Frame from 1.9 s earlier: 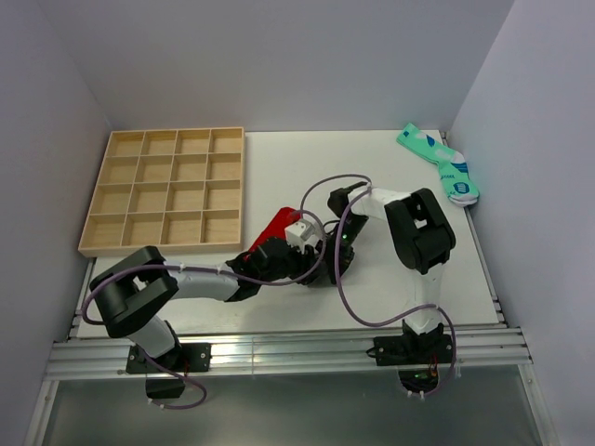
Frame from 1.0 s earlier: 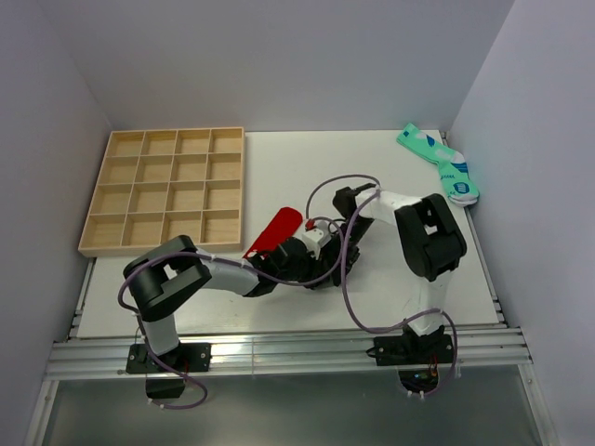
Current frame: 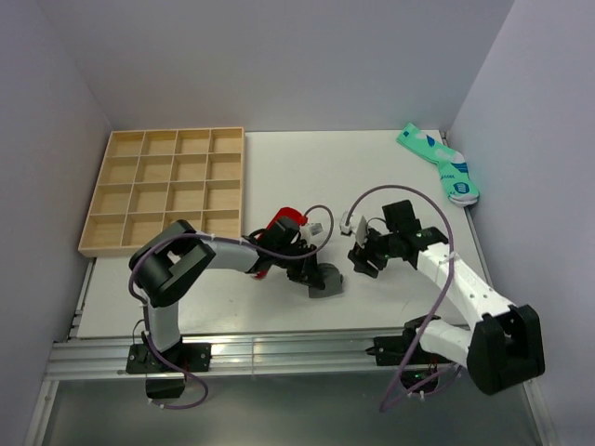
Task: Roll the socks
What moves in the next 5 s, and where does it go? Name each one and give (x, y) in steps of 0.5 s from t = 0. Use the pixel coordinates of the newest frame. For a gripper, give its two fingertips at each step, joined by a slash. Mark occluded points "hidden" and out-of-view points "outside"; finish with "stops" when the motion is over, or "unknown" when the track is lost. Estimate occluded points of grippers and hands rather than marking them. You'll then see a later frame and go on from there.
robot's left gripper: (322, 287)/(324, 287) (321, 286)/(322, 286) (322, 288)/(323, 288) (321, 287)/(323, 286) (306, 269)/(314, 267) (297, 261)/(305, 261) (309, 259)/(319, 265) (319, 267)/(328, 274) (324, 274)/(327, 276) stops
robot's right gripper: (354, 269)/(360, 252) (340, 297)/(339, 277) (334, 297)/(332, 279) (332, 292)/(331, 285) (330, 289)/(330, 284) (334, 282)/(334, 279) (338, 282)/(338, 280) (339, 282)/(340, 281) (339, 282)/(340, 280) (342, 278)/(347, 268) (344, 274)/(351, 260)

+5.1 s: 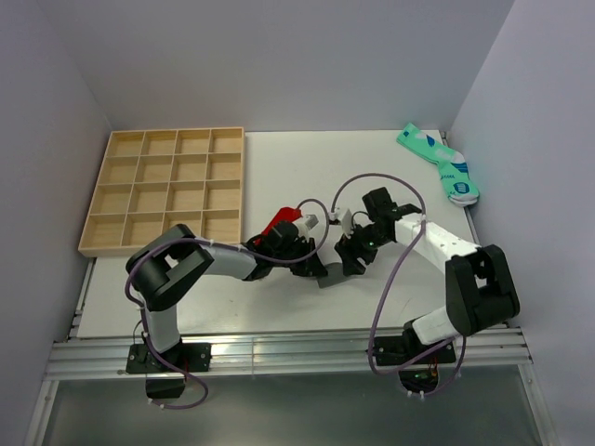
grey sock: (335, 275) (334, 274) (334, 274) (334, 274) (334, 273) (335, 272) (335, 267) (332, 248) (324, 222) (322, 211) (323, 210)
robot's left gripper: (326, 273)/(326, 273) (325, 272)/(325, 272) (326, 272)/(326, 272) (326, 272)/(326, 272) (328, 270)/(328, 270) (326, 268)/(327, 267) (307, 251)/(315, 249) (309, 253)/(319, 248) (321, 228)/(331, 218) (319, 217)/(328, 207) (319, 207)/(324, 201)
robot's right gripper: (344, 273)/(352, 258) (346, 277)/(351, 260) (339, 270)/(345, 255) (336, 269)/(342, 257) (335, 269)/(339, 263) (337, 267)/(337, 267) (339, 265)/(339, 265) (335, 241)/(335, 241) (329, 214)/(329, 214) (327, 204)/(327, 204) (327, 205)/(327, 205)

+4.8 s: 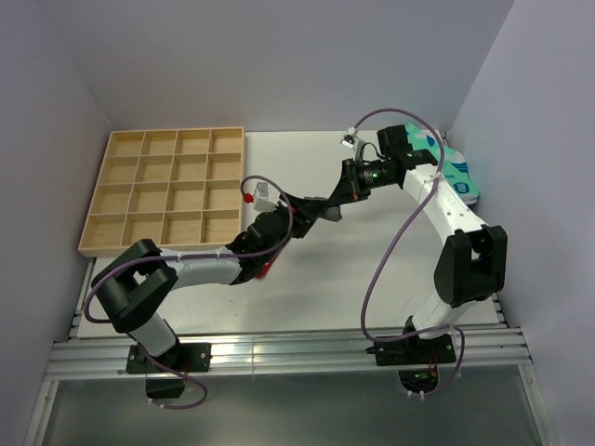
grey sock: (323, 209) (320, 209) (311, 207) (251, 181) (226, 190) (211, 199) (171, 195) (135, 187) (115, 182) (114, 188) (114, 194)
robot's left gripper: (319, 211)/(325, 201) (321, 208)/(324, 204) (313, 207)/(316, 203) (243, 172)/(246, 168) (221, 186)/(224, 182) (212, 202)/(214, 197) (161, 190)/(162, 184) (126, 189)/(127, 184) (108, 184)/(110, 178) (104, 194)/(106, 188) (112, 202)/(114, 196)
robot's right gripper: (327, 204)/(327, 204) (328, 208)/(328, 208) (330, 201)/(340, 198) (345, 198)/(356, 193) (351, 204)/(361, 198) (351, 208)/(361, 203) stops

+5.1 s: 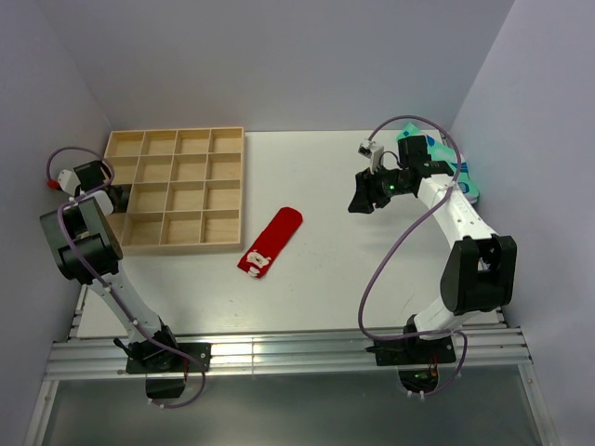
red sock with white motif: (271, 242) (271, 242) (271, 242) (271, 242) (271, 242) (271, 242) (271, 242) (271, 242) (271, 242) (270, 242) (291, 241)
robot's left gripper: (112, 202)/(114, 196) (111, 205)/(116, 192) (113, 208)/(118, 193) (111, 205)/(116, 190) (105, 191)/(109, 180) (161, 185)/(166, 175) (186, 189)/(192, 181) (183, 188)/(190, 180) (185, 188)/(191, 180) (188, 190)/(195, 182) (205, 209)/(212, 202)
robot's right gripper: (349, 209)/(358, 202) (349, 210)/(358, 203) (349, 211)/(358, 205) (348, 212)/(356, 206) (347, 212)/(355, 206) (345, 223)/(354, 214) (291, 250)/(297, 236) (258, 274)/(263, 261) (244, 276)/(250, 263) (249, 275)/(251, 268) (284, 271)/(285, 268)

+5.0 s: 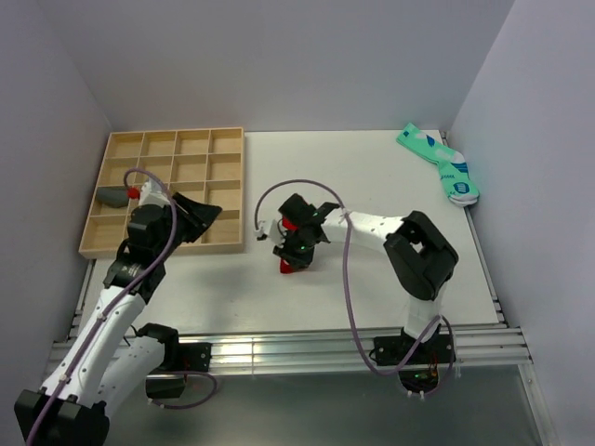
red sock with white motif: (294, 241) (304, 245) (314, 249) (317, 250) (318, 251) (318, 251) (318, 251) (318, 249) (319, 246) (318, 250) (316, 254)
robot's left gripper: (212, 214)/(219, 207) (271, 239)/(277, 237) (276, 252)/(281, 252) (305, 264)/(311, 267) (308, 269)/(315, 273) (307, 272)/(314, 276) (312, 276)/(312, 276) (313, 278)/(313, 278) (318, 266)/(318, 266) (315, 278)/(315, 278) (315, 282)/(315, 282)
robot's right gripper: (293, 269)/(294, 267) (316, 284)/(316, 282) (317, 282)/(317, 281) (315, 280)/(316, 280) (317, 281)/(317, 280) (318, 280)/(318, 280) (317, 280)/(317, 279) (317, 266)/(321, 260) (343, 254)/(348, 246) (335, 276)/(337, 264) (326, 289)/(325, 279)

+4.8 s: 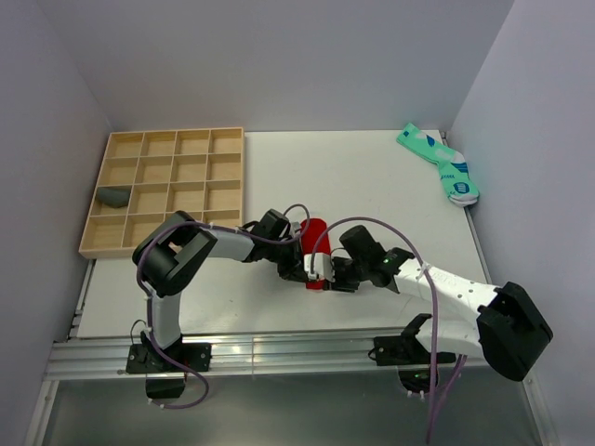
red sock with white motif: (317, 254) (313, 255) (310, 257) (308, 259) (309, 263) (314, 267) (317, 268) (320, 268) stops
robot's left gripper: (315, 282)/(315, 282) (314, 282)/(314, 282) (313, 285)/(313, 285) (312, 288)/(312, 288) (312, 293)/(312, 293) (306, 290)/(310, 288) (295, 274)/(299, 272) (304, 284)/(309, 286) (317, 288)/(323, 292) (319, 288)/(324, 291) (323, 290)/(323, 290)
robot's right gripper: (330, 287)/(329, 276) (325, 297)/(323, 287) (321, 288)/(320, 280) (320, 288)/(318, 277) (321, 294)/(319, 286) (322, 299)/(322, 297) (325, 296)/(325, 294) (326, 298)/(326, 297) (329, 297)/(329, 296) (329, 296)/(329, 296) (326, 292)/(328, 286)

